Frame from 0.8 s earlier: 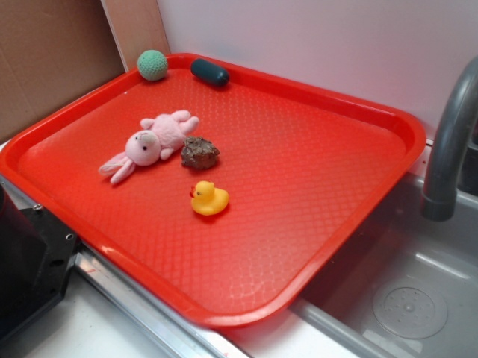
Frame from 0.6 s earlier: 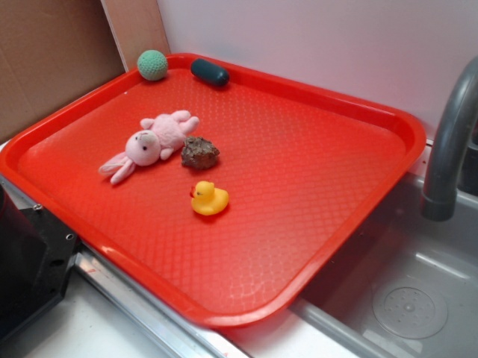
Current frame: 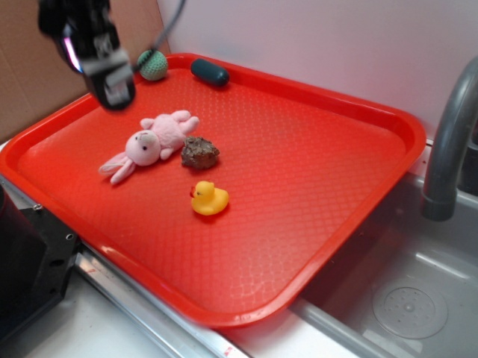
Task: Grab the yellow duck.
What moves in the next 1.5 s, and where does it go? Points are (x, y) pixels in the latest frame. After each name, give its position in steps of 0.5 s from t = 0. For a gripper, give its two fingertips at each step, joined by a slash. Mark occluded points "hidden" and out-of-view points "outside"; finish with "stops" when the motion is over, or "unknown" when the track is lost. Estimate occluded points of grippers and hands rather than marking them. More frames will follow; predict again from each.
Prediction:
robot's right gripper: (95, 66)/(125, 91) (175, 143)/(180, 180) (217, 184)/(226, 226) (225, 189)/(232, 217)

